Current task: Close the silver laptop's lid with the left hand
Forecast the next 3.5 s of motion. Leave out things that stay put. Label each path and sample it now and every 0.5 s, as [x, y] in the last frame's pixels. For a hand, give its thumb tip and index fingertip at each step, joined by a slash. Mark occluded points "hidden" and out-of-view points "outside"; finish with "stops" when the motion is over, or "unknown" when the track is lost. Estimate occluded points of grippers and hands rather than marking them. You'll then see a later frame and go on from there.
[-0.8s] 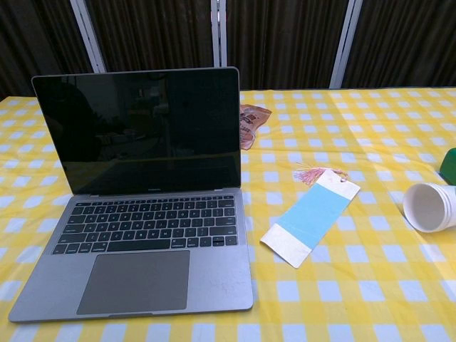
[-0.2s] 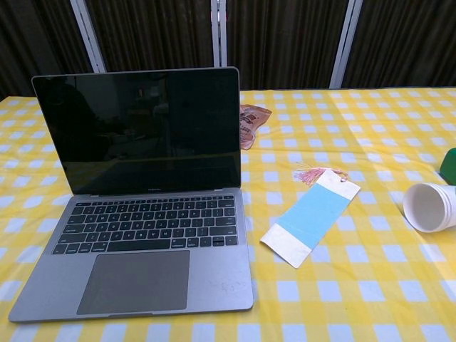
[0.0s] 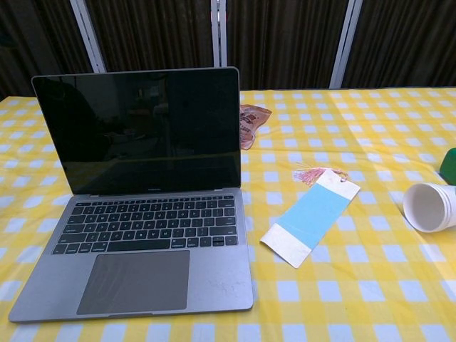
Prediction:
silver laptop: [141, 194] [141, 194] [141, 197] [139, 210] [136, 239] [135, 256] [141, 258] [142, 258]
left robot hand: outside [92, 51]/[138, 63] [86, 55]/[139, 75] [77, 79]/[138, 103] [79, 140]/[141, 160] [102, 205]/[155, 222] [109, 226]/[157, 242] [39, 137]/[77, 67]

